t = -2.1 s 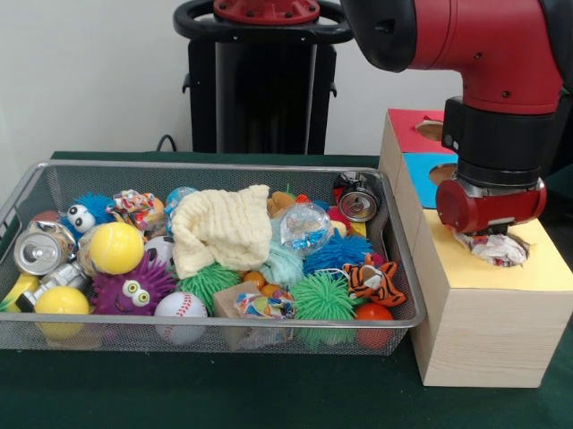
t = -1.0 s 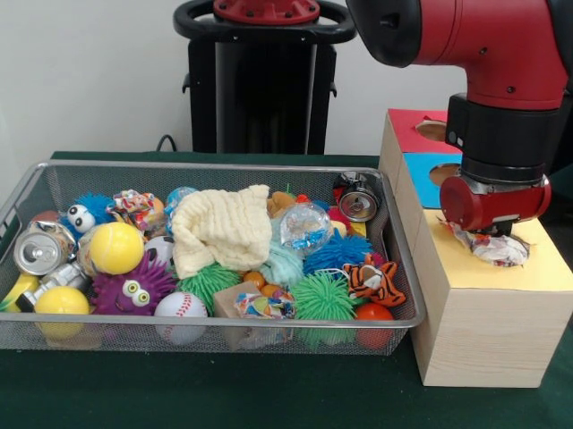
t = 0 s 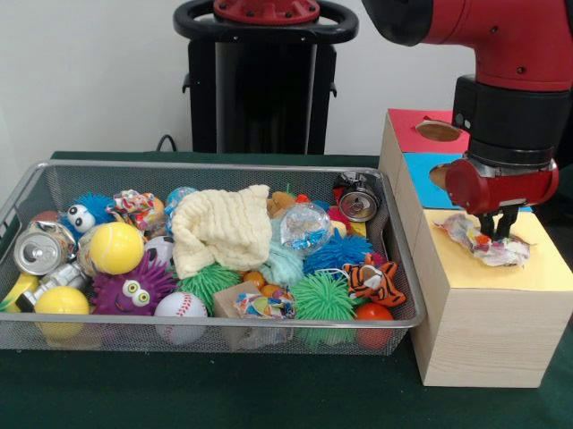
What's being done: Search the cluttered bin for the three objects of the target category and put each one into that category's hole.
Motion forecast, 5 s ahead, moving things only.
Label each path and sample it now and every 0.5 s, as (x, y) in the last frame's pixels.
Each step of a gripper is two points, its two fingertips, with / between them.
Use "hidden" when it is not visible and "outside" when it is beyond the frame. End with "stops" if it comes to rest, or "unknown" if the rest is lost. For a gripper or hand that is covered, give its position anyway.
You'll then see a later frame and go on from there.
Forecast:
gripper: (486, 263)/(486, 263) (488, 257)/(488, 257) (489, 256)/(489, 256) (490, 254)/(490, 254) (502, 239)/(502, 239) (525, 212)/(525, 212) (532, 204)/(532, 204) (532, 204)/(532, 204) (530, 209)/(530, 209) (530, 223)/(530, 223) (531, 232)/(531, 232)

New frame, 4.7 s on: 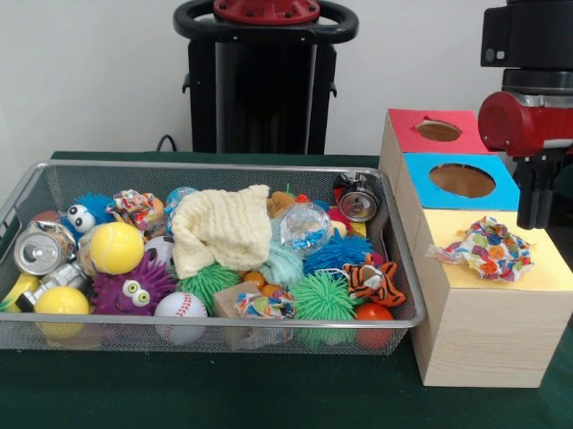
gripper: (530, 226)/(530, 226) (532, 235)/(532, 235) (538, 236)/(538, 236) (527, 238)/(527, 238) (512, 237)/(512, 237) (506, 236)/(506, 236) (507, 235)/(507, 235) (506, 236)/(506, 236) (500, 244)/(500, 244) (489, 256)/(489, 256) (486, 259)/(486, 259)

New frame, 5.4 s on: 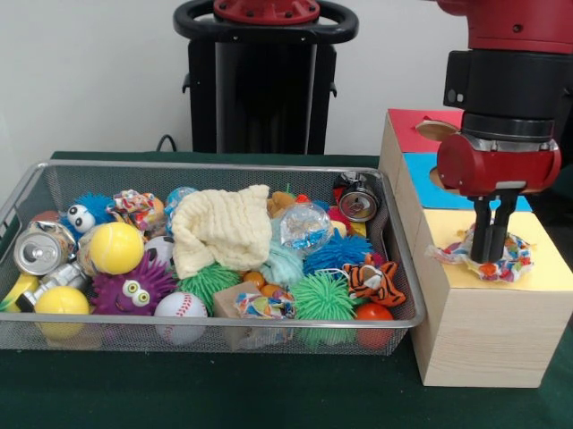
crumpled colorful patterned paper: (488, 253) (488, 253) (488, 253) (491, 248) (492, 247) (497, 247) (505, 248) (509, 248) (509, 248) (505, 249) (501, 253)
gripper: (483, 260)/(483, 260) (474, 261)/(474, 261) (468, 256)/(468, 256) (474, 249)/(474, 249) (472, 243)/(472, 243) (473, 243)/(473, 243) (495, 244)/(495, 244) (503, 244)/(503, 244) (502, 244)/(502, 244) (494, 253)/(494, 253) (482, 265)/(482, 265)

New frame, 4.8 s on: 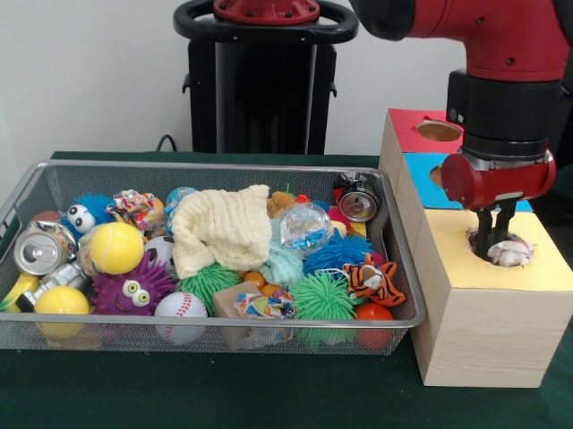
gripper: (486, 260)/(486, 260) (478, 268)/(478, 268) (476, 270)/(476, 270) (475, 271)/(475, 271) (483, 267)/(483, 267) (510, 247)/(510, 247) (519, 238)/(519, 238) (510, 233)/(510, 233) (489, 231)/(489, 231) (418, 190)/(418, 190) (375, 153)/(336, 148)

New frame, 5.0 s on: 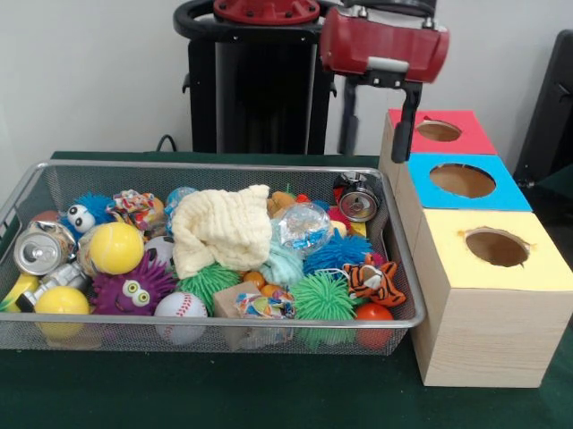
gripper: (370, 151)/(329, 146) (306, 136)/(263, 129) (274, 137)/(231, 131) (262, 138)/(220, 133) (206, 139)/(164, 133) (101, 140)/(63, 134) (115, 160)/(76, 156) (159, 185)/(119, 187) (201, 190)/(162, 194) (232, 175)/(196, 178) (229, 169)/(196, 170)

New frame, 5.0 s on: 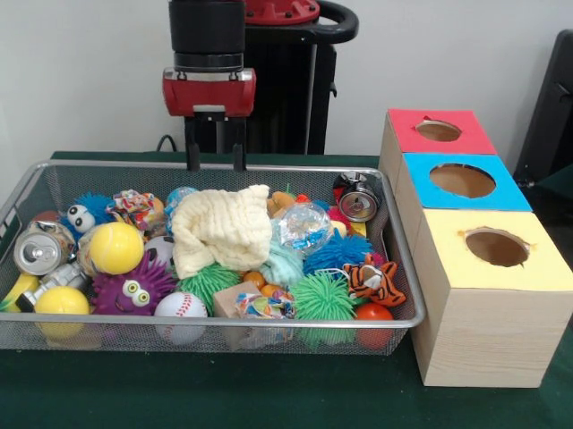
gripper: (230, 170)/(196, 170) (192, 159)/(158, 155) (177, 158)/(143, 154) (172, 168)/(140, 165) (169, 176)/(137, 173) (172, 178)/(140, 175) (175, 184)/(144, 183) (167, 190)/(137, 191) (168, 196)/(137, 197) (175, 204)/(144, 207) (175, 209)/(144, 211)

